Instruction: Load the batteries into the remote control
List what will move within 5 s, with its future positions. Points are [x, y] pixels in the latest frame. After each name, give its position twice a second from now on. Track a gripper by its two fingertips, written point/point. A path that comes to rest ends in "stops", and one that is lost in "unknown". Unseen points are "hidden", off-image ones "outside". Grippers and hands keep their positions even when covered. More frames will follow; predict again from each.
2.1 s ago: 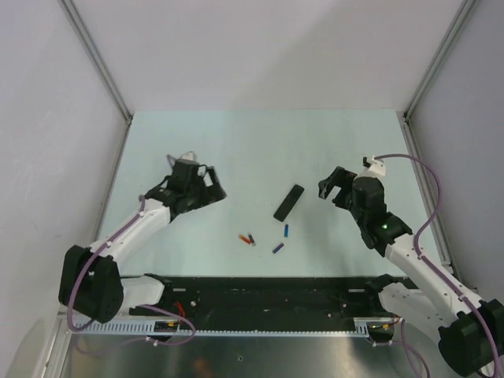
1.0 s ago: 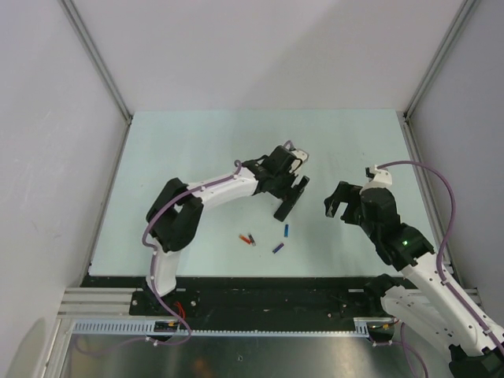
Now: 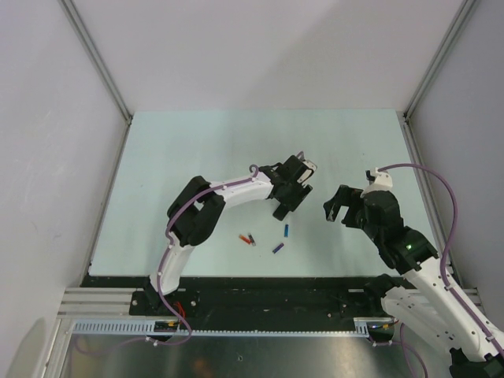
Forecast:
black remote control: [288, 202] [288, 202] [287, 202] [286, 193] [284, 174] [278, 173] [276, 174] [276, 175] [277, 176] [279, 179] [277, 194]
black battery cover: [282, 211] [281, 211] [280, 210] [280, 204] [280, 190] [278, 193] [277, 194] [277, 195] [278, 196] [281, 197] [281, 212]
robot's left gripper: [278, 194]/[293, 206] [281, 196]/[293, 206] [285, 200]/[292, 206] [290, 181]/[298, 187] [282, 171]/[287, 173] [279, 172]/[279, 174] [278, 172]/[277, 174] [278, 174]/[277, 175] [278, 174]/[277, 176] [270, 170]/[268, 173] [269, 179]/[281, 185]
robot's right gripper: [326, 204]/[352, 208] [326, 205]/[352, 209] [327, 206]/[353, 210] [327, 204]/[352, 209] [308, 199]/[327, 199] [284, 202]/[293, 198] [277, 203]/[283, 195] [270, 204]/[277, 198] [271, 201]/[274, 197] [275, 206]/[280, 202] [277, 218]/[287, 214]

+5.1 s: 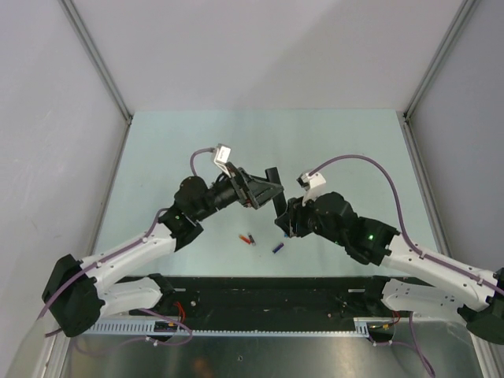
black remote control: [277, 196] [274, 197] [272, 197] [271, 198] [267, 196] [255, 196] [245, 197] stops
black battery cover: [281, 213] [279, 213] [277, 214] [276, 214] [272, 213] [261, 212] [254, 213] stops
robot's left gripper: [269, 181]/[282, 186] [269, 191]/[281, 193] [275, 194]/[281, 195] [273, 192]/[282, 193] [279, 191]/[280, 191] [253, 186]/[254, 185] [254, 190]/[255, 190] [245, 184]/[246, 184] stops
robot's right gripper: [277, 219]/[286, 215] [274, 220]/[284, 215] [273, 221]/[283, 216] [273, 222]/[283, 217] [268, 224]/[285, 216] [272, 220]/[297, 211] [265, 210]/[279, 212] [252, 205]/[260, 208] [251, 204]/[257, 207] stops

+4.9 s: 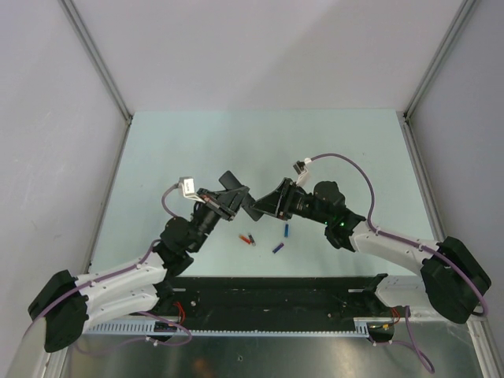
black remote control: [241, 196] [242, 197] [245, 198] [255, 204] [258, 205] [258, 206] [258, 205] [254, 199] [244, 211] [242, 223] [240, 227]
black battery cover: [251, 210] [253, 211] [255, 212] [262, 219] [263, 221] [263, 222] [264, 223] hidden hidden [317, 215] [317, 216]
robot's left gripper: [246, 187]/[247, 187] [247, 188]/[248, 188] [247, 188]/[248, 188] [263, 198]/[263, 197] [266, 200]/[267, 199] [266, 200]/[267, 199] [266, 199]/[266, 199] [259, 192]/[260, 191] [251, 204]/[251, 203] [248, 217]/[249, 217] [246, 220]/[247, 219]
robot's right gripper: [250, 205]/[255, 207] [249, 204]/[256, 209] [261, 202]/[278, 202] [263, 224]/[286, 214] [257, 229]/[278, 219] [259, 226]/[274, 220] [261, 227]/[273, 222] [272, 222]/[283, 218] [310, 211]/[322, 210] [312, 218]/[324, 217] [298, 218]/[317, 215]

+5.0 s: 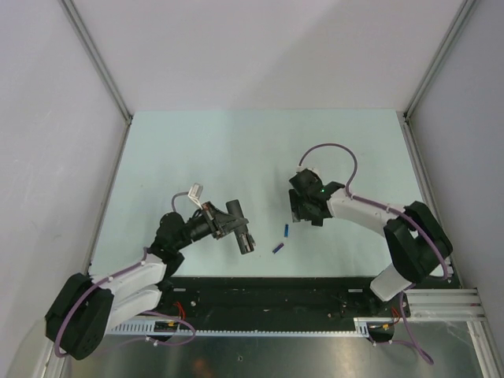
black remote control: [240, 227] [236, 228] [235, 228] [235, 228] [235, 228] [235, 228] [235, 228] [235, 229] [243, 221] [263, 198] [272, 198]
blue battery: [286, 231] [286, 231] [286, 231] [286, 231] [286, 231] [286, 231] [287, 231] [288, 232] [289, 225] [287, 215] hidden
robot's left gripper: [246, 220]/[247, 220] [241, 221]/[242, 220] [241, 220]/[241, 220] [241, 221]/[242, 220] [241, 221]/[242, 220] [241, 221]/[242, 220] [241, 221]/[242, 220] [242, 221]/[242, 221] [246, 217]/[246, 217] [271, 192]/[271, 191] [282, 192]/[282, 191]
robot's right gripper: [298, 218]/[317, 215] [281, 223]/[297, 221] [283, 223]/[292, 222] [284, 224]/[291, 223] [285, 224]/[291, 223] [283, 224]/[291, 223] [284, 224]/[288, 224] [285, 225]/[287, 225] [287, 208]/[289, 208] [284, 203]/[286, 203] [276, 208]/[278, 207]

